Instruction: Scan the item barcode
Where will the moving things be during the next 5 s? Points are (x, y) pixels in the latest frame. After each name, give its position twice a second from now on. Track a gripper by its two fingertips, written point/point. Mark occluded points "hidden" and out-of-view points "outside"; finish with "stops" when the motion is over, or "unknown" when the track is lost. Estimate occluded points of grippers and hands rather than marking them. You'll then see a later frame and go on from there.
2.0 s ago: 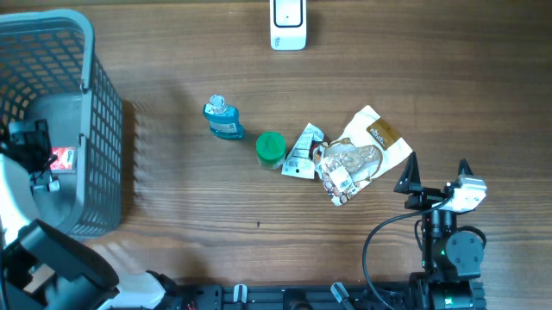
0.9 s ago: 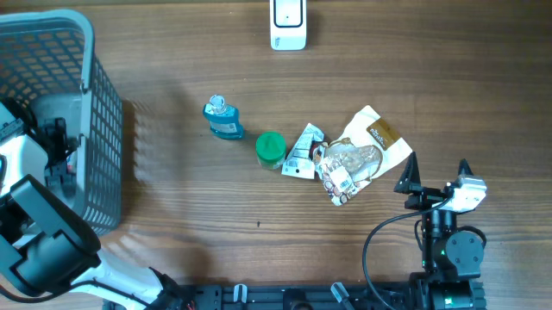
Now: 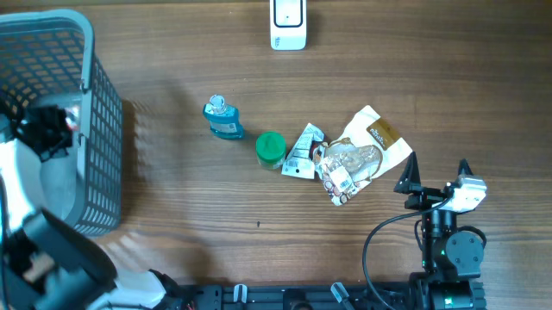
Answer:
small red and white box: (63, 119) (120, 107) (220, 116) (263, 102) (266, 79) hidden hidden (266, 79) stops
robot's left gripper: (72, 129)/(69, 116) (31, 87)/(28, 73) (169, 93)/(174, 79) (289, 132)/(298, 127) (288, 129)/(300, 123) (291, 101)/(313, 99) (259, 109)/(307, 114) (176, 69)/(234, 66) (159, 87)/(216, 82) (117, 113)/(178, 101) (93, 153)/(153, 135)
robot's right gripper: (413, 154)/(461, 160) (413, 154)/(461, 160) (413, 154)/(461, 160) (413, 154)/(461, 160) (413, 154)/(461, 160) (413, 154)/(461, 160) (413, 154)/(461, 160) (410, 151)/(448, 154) (396, 116)/(439, 121) (311, 80)/(359, 73) (285, 107)/(328, 109)

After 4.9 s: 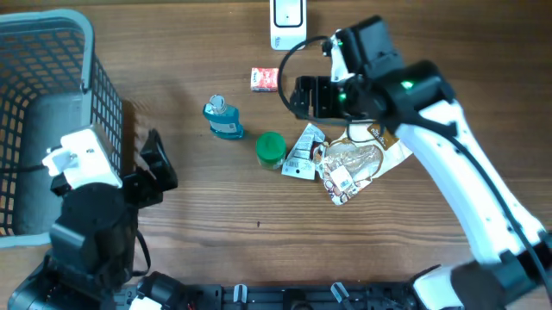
robot's left gripper: (93, 150)/(154, 133) (112, 149)/(167, 132) (91, 154)/(144, 128) (87, 156)/(139, 128) stops
robot's right gripper: (291, 102)/(334, 103) (257, 124)/(301, 123) (257, 128)/(299, 131) (249, 135)/(289, 137) (250, 141)/(290, 142) (249, 142)/(289, 143) (248, 150)/(287, 150) (253, 151)/(283, 151) (259, 154)/(286, 158) (257, 153)/(291, 161) (257, 156)/(291, 159)

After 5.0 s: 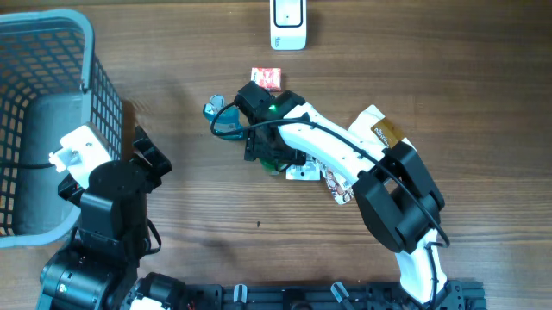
green-lidded jar: (273, 157) (273, 157) (274, 158) (275, 162) (284, 160) (294, 155) (293, 153) (290, 150) (288, 130) hidden hidden
robot's right gripper: (257, 156)/(291, 159) (256, 156)/(290, 159) (261, 160)/(288, 161) (263, 167)/(290, 168) (268, 158)/(295, 167) (277, 149)/(301, 168) (275, 148)/(298, 168) (273, 147)/(296, 168) (271, 125)/(293, 139) (277, 63)/(301, 66) outside/(313, 0)

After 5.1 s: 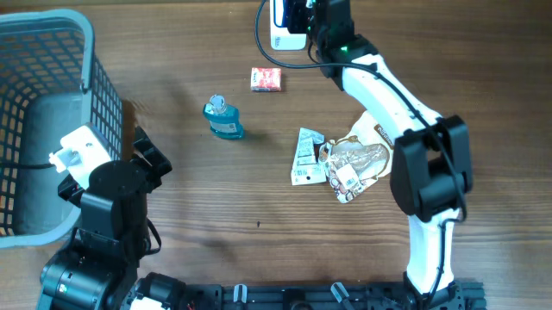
robot's right gripper: outside outside (263, 4)/outside (269, 9)/(295, 6) (276, 7)/(302, 3) (281, 4)/(308, 0) outside outside/(344, 0) (349, 16)/(379, 26) (504, 49)/(523, 75) (549, 104)/outside

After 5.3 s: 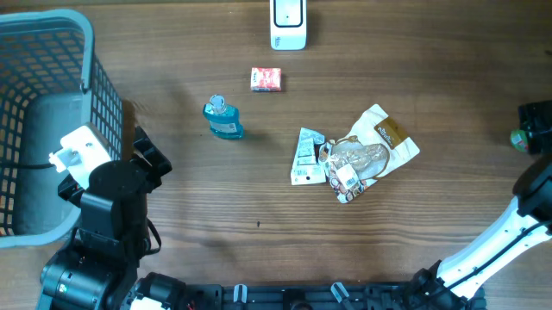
robot's left gripper: (87, 159)/(139, 131) (87, 159)/(139, 131) (87, 159)/(139, 131) (87, 159)/(139, 131) (87, 159)/(139, 131) (83, 174)/(136, 145) (59, 184)/(109, 146) (127, 127)/(176, 104) (181, 108)/(223, 95) (180, 110)/(223, 98) (185, 99)/(228, 87)
robot's right gripper: (529, 123)/(537, 151) (536, 117)/(549, 156) outside/(514, 29) (309, 66)/(352, 79) (255, 69)/(299, 79) (213, 88)/(256, 97) (212, 93)/(255, 104) (325, 42)/(366, 64) (394, 46)/(435, 70) stops

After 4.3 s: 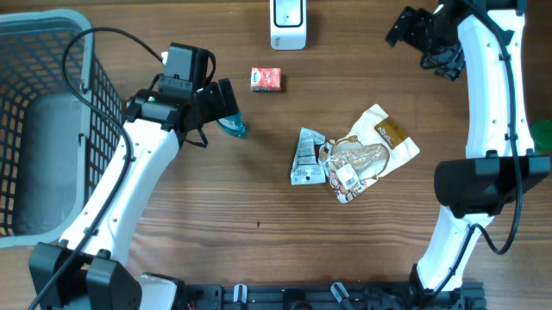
blue mouthwash bottle: (227, 118) (227, 118) (227, 118) (227, 118) (227, 118) (227, 118) (227, 117) (228, 115) (233, 116) (252, 129) (281, 145)
robot's left gripper: (185, 109)/(228, 98) (180, 105)/(223, 93) (193, 103)/(234, 91) (217, 103)/(236, 99) (209, 105)/(231, 100) (210, 99)/(231, 94) (213, 99)/(231, 95) (215, 97)/(225, 95) (214, 106)/(221, 104) (247, 118)/(255, 116) (267, 135)/(275, 134)

